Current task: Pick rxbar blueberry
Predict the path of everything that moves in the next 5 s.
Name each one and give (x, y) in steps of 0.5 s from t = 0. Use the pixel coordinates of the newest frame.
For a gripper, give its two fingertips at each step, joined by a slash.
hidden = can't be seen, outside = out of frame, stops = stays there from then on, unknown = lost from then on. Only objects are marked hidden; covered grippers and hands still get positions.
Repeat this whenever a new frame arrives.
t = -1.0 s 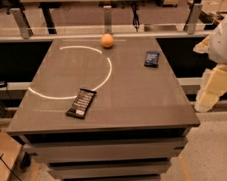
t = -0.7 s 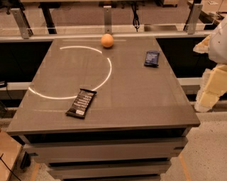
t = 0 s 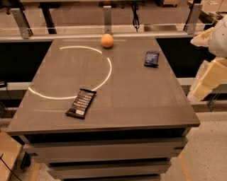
robot gripper: (192, 99)/(192, 42) (184, 90)/(187, 36) (175, 85)/(181, 35) (165, 78)/(175, 33) (149, 66)/(166, 31) (145, 62)/(165, 32) (144, 62)/(165, 33) (141, 65)/(161, 35) (138, 66)/(159, 37) (139, 66)/(161, 41) (140, 65)/(164, 44)

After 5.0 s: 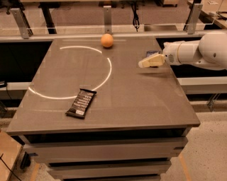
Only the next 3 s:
blue rxbar blueberry packet: (152, 59) (152, 59) (152, 59) (149, 58) (144, 55) (139, 50) (133, 45)
robot gripper: (140, 65)/(164, 44) (141, 65)/(165, 47) (141, 65)/(161, 51) (141, 64)/(155, 53) (139, 60)/(149, 51) (136, 55)/(144, 46) (133, 50)/(138, 42)

